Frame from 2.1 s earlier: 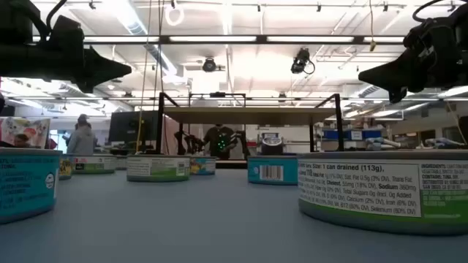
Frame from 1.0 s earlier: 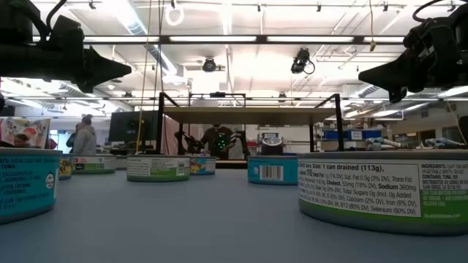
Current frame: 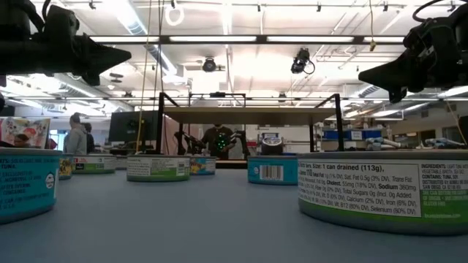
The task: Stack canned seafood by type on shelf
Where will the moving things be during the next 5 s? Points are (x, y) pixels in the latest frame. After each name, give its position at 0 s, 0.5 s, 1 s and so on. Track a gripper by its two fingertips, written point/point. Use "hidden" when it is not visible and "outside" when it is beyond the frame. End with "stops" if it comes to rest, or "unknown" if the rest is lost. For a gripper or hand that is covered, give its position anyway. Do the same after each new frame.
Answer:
green and white tuna can: (158, 168) (158, 168) (158, 168) (158, 168) (158, 168) (162, 168) (164, 164) (163, 151) (156, 141) (155, 143) (159, 146)
robot's left gripper: (131, 57)/(131, 57) (149, 62)/(149, 62) (159, 56)/(159, 56) (148, 83)/(145, 82) (149, 135)/(132, 140) (148, 161)/(136, 170) (145, 162)/(144, 163) (163, 123)/(162, 123) (169, 91)/(169, 91) (160, 109)/(160, 109) (171, 118)/(171, 118)

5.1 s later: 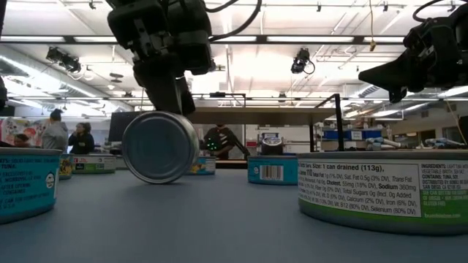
green and white tuna can: (160, 147) (163, 148) (163, 148) (164, 148) (164, 148) (164, 148) (166, 148) (181, 139) (226, 97) (258, 79) (271, 87)
robot's left gripper: (175, 121)/(175, 119) (184, 121)/(178, 113) (177, 104)/(160, 95) (177, 117)/(162, 109) (171, 136)/(152, 131) (162, 138)/(150, 136) (163, 138)/(153, 140) (174, 136)/(166, 138) (224, 84)/(222, 86) (253, 60)/(255, 64) (258, 77)/(260, 84)

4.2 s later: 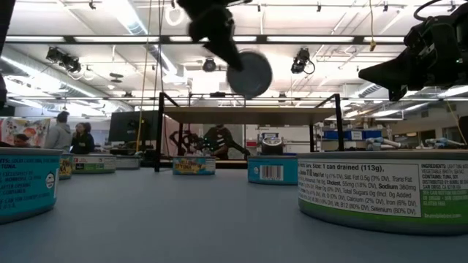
green and white tuna can: (249, 74) (263, 82) (277, 90) (285, 98) (287, 99) (289, 103) (291, 108) stops
robot's left gripper: (244, 66)/(244, 69) (254, 61)/(257, 66) (266, 86)/(267, 93) (279, 94)/(280, 101) (281, 95)/(282, 103) (281, 97)/(283, 107) (279, 96)/(281, 107) (279, 94)/(284, 104) (274, 87)/(280, 94) (295, 69)/(295, 69) (279, 51)/(279, 51)

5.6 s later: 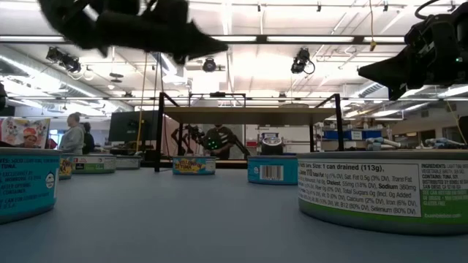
robot's left gripper: (226, 48)/(226, 48) (207, 63)/(207, 62) (207, 76)/(207, 76) (184, 76)/(184, 76) (181, 77)/(181, 77) (180, 85)/(180, 85) (180, 86)/(180, 86) stops
robot's right gripper: (359, 72)/(358, 74) (359, 71)/(358, 72) (359, 62)/(358, 64) (364, 34)/(363, 36) (350, 33)/(350, 33) (351, 36)/(351, 36) (453, 54)/(440, 65) outside outside outside outside

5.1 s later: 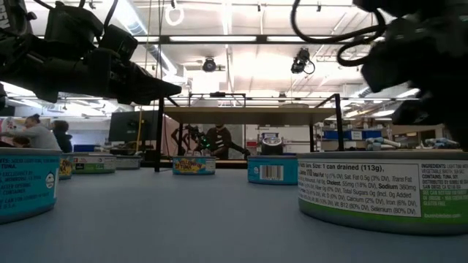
dark blue seafood can: hidden hidden hidden hidden hidden hidden (341, 153) (336, 141) (329, 143) (322, 146) (322, 148)
robot's right gripper: outside (371, 160)/(371, 160) (360, 158)/(360, 159) (370, 115)/(349, 116) (392, 174)/(366, 161) (373, 166)/(372, 166) (363, 126)/(363, 126) (336, 98)/(336, 98) (328, 107)/(328, 107) (322, 118)/(322, 120) (318, 108)/(315, 125)

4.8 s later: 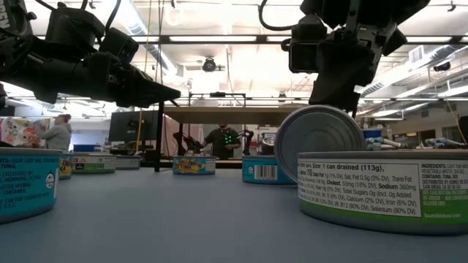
dark blue seafood can: (320, 148) (325, 148) (325, 148) (333, 148) (335, 148) (335, 148) (335, 148) (335, 148) (321, 119) (274, 72) (231, 72)
robot's left gripper: (180, 94)/(179, 94) (180, 93)/(179, 93) (192, 88)/(191, 88) (220, 73)/(218, 69) (269, 80)/(271, 66) (299, 106)/(317, 90) (300, 110)/(321, 97) (316, 132)/(339, 126) (316, 115)/(325, 113) (250, 49)/(254, 52) (225, 66)/(228, 74)
robot's right gripper: (318, 113)/(317, 126) (319, 105)/(317, 121) (315, 90)/(313, 107) (344, 82)/(341, 93) (344, 88)/(341, 97) (350, 90)/(345, 98) (349, 89)/(344, 97) (347, 88)/(343, 96) (347, 89)/(343, 96) (351, 86)/(346, 93) (347, 84)/(342, 91)

